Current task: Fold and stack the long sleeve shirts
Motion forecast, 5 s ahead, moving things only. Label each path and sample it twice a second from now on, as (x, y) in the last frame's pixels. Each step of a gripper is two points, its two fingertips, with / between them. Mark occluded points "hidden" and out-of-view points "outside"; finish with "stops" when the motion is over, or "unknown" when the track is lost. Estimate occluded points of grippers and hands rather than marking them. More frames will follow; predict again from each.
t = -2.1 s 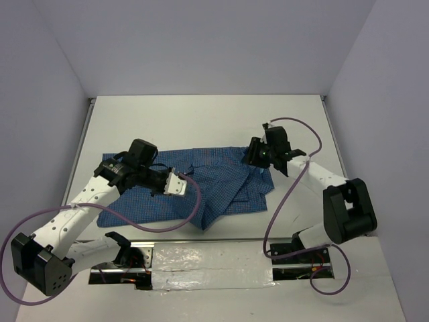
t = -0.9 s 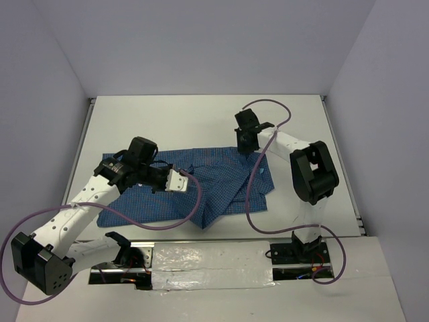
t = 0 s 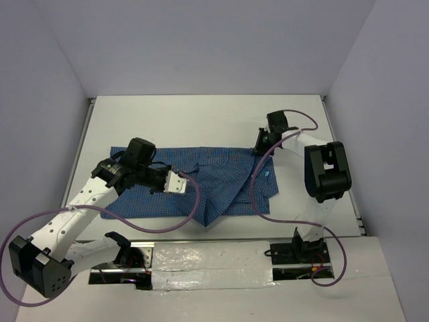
blue checked long sleeve shirt: (192, 183) (192, 184) (192, 184) (192, 184) (192, 184) (192, 184) (192, 181) (190, 178) (188, 174) stops
robot's left gripper: (180, 187)/(180, 187) (183, 182)/(180, 196) (167, 147)/(173, 169) (101, 148)/(119, 150) (99, 148)/(117, 148) (112, 152)/(120, 152) (115, 152)/(115, 152) (114, 147)/(114, 147) (104, 129)/(115, 128) (118, 121)/(129, 127) (140, 149)/(147, 158)
robot's right gripper: (253, 154)/(254, 154) (254, 146)/(261, 148) (250, 144)/(256, 145) (251, 146)/(255, 147) (251, 145)/(254, 145) (252, 148)/(253, 148) (259, 145)/(259, 145) (255, 138)/(255, 138) (252, 123)/(263, 127) (218, 168)/(231, 161) (200, 206)/(213, 198)

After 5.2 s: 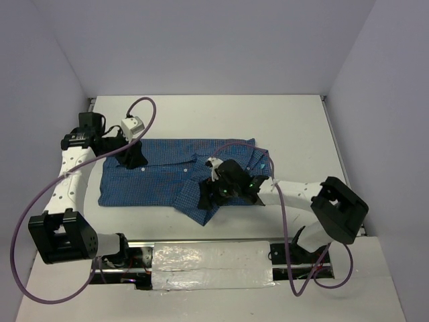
robot's left gripper: (141, 153)/(148, 162) (141, 154)/(148, 163) (141, 153)/(148, 162) (141, 153)/(148, 161) (144, 152)/(151, 160) (161, 149)/(167, 158) (180, 153)/(184, 162) (158, 145)/(167, 153) (105, 143)/(123, 144) (105, 148)/(122, 147) (117, 152)/(117, 152)
robot's right gripper: (198, 207)/(210, 200) (201, 201)/(201, 201) (204, 216)/(204, 216) (207, 229)/(207, 229) (218, 168)/(218, 168) (228, 158)/(228, 158) (238, 154)/(245, 151) (253, 143)/(261, 144) (248, 138)/(255, 140) (249, 141)/(253, 142) (253, 141)/(253, 141)

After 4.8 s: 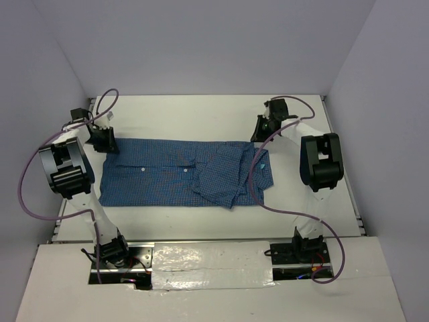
blue checked long sleeve shirt: (186, 173) (189, 171) (192, 170) (192, 170) (192, 170) (192, 167) (191, 160) (191, 158) (191, 158) (193, 157) (208, 166)
robot's left gripper: (116, 152)/(119, 152) (113, 158)/(113, 158) (113, 157)/(114, 157) (103, 139)/(115, 139) (111, 141)/(122, 141) (119, 152)/(119, 152) (118, 170)/(118, 170) (123, 186)/(126, 189) (115, 156)/(124, 159) (130, 174)/(130, 174) (164, 210)/(164, 210)
robot's right gripper: (252, 140)/(253, 141) (260, 136)/(260, 136) (256, 131)/(263, 135) (274, 136)/(285, 142) (267, 181)/(277, 189) (268, 185)/(268, 185) (267, 139)/(267, 139) (263, 113)/(270, 117) (264, 141)/(270, 148) (260, 131)/(260, 131) (256, 108)/(259, 113)

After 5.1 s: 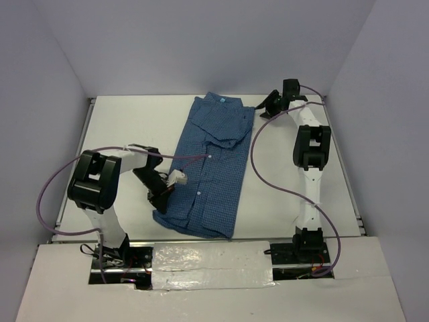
blue checked long sleeve shirt: (210, 168) (210, 168) (210, 168) (213, 167) (222, 166) (223, 166) (223, 166) (223, 161) (222, 148) (222, 136) (222, 132)
robot's left gripper: (165, 213)/(165, 213) (172, 196)/(172, 203) (156, 170)/(156, 180) (161, 190)/(158, 202) (179, 194)/(176, 206) (190, 212)/(181, 223) (193, 221)/(183, 229) (193, 225)/(193, 225) (196, 174)/(196, 174) (193, 131)/(193, 131) (193, 118)/(193, 118)
robot's right gripper: (256, 110)/(260, 116) (262, 125)/(273, 133) (234, 182)/(246, 187) (236, 183)/(237, 183) (249, 173)/(258, 178) (254, 192)/(268, 197) (254, 210)/(270, 217) (257, 224)/(259, 225) (255, 177)/(255, 177) (248, 131)/(248, 131) (250, 124)/(250, 124)

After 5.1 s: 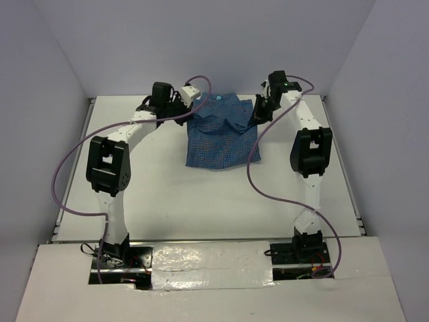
robot's left gripper: (193, 117)/(193, 117) (191, 114)/(192, 115) (182, 92)/(190, 97) (203, 132)/(208, 137) (198, 130)/(204, 136) (199, 130)/(205, 137) (191, 150)/(198, 155) (191, 140)/(196, 150) (195, 164)/(191, 178) (194, 161)/(194, 163) (191, 167)/(191, 167)
robot's right gripper: (249, 125)/(250, 125) (246, 115)/(254, 120) (260, 107)/(265, 110) (248, 125)/(248, 125) (254, 114)/(255, 114) (241, 133)/(241, 133) (257, 157)/(257, 157) (257, 150)/(267, 155) (256, 160)/(266, 166) (258, 162)/(261, 164) (259, 167)/(259, 167)

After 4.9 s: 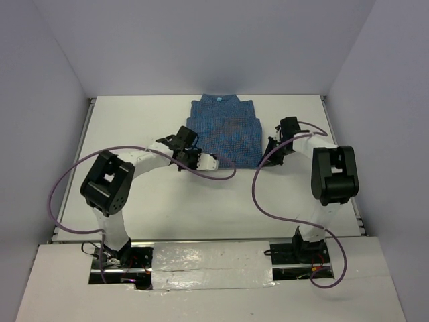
blue checked long sleeve shirt: (224, 133) (218, 162) (210, 189) (209, 180) (212, 168) (214, 158) (214, 156) (214, 154) (214, 151) stops
robot's left gripper: (192, 166)/(192, 166) (175, 191)/(175, 191) (166, 191)/(166, 191) (167, 157)/(167, 157) (177, 141)/(177, 141) (179, 137)/(179, 138) (174, 121)/(183, 124) (183, 118)/(191, 121) (183, 138)/(191, 140) (182, 126)/(192, 128) (109, 107)/(122, 106)
robot's right gripper: (259, 166)/(259, 166) (254, 196)/(254, 196) (254, 202)/(254, 202) (250, 165)/(250, 165) (250, 150)/(250, 150) (248, 140)/(250, 141) (255, 122)/(260, 125) (242, 141)/(244, 142) (235, 129)/(236, 130) (248, 113)/(252, 117) (296, 126)/(312, 136)

